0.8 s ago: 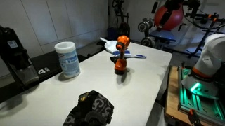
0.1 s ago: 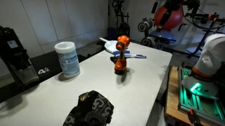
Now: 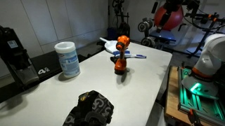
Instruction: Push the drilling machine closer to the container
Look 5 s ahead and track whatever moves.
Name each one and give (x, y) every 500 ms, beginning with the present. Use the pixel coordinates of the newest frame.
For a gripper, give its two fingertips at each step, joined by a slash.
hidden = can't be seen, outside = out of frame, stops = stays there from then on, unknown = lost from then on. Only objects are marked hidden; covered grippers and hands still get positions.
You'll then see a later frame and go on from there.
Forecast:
gripper: (160, 28)/(157, 33) (150, 42)/(148, 48) (145, 48)/(144, 55) (141, 49)/(141, 58) (133, 49)/(134, 59) (131, 49)/(132, 59) (127, 47)/(126, 55) (126, 50)/(125, 57) (126, 51)/(124, 57) (125, 51)/(124, 58) (123, 54)/(122, 58)

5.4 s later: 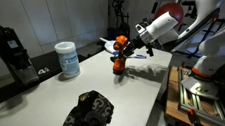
orange cordless drill: (120, 55) (119, 55) (117, 55) (116, 55) stops
gripper: (122, 54)/(121, 58) (121, 54)/(120, 58) (120, 54)/(119, 58) (119, 54)/(118, 58) (118, 54)/(117, 58) (118, 55)/(117, 59) (122, 59)/(121, 65) (124, 62)/(122, 69) (125, 65)/(123, 72) (130, 58)/(127, 66) (146, 37)/(145, 45)

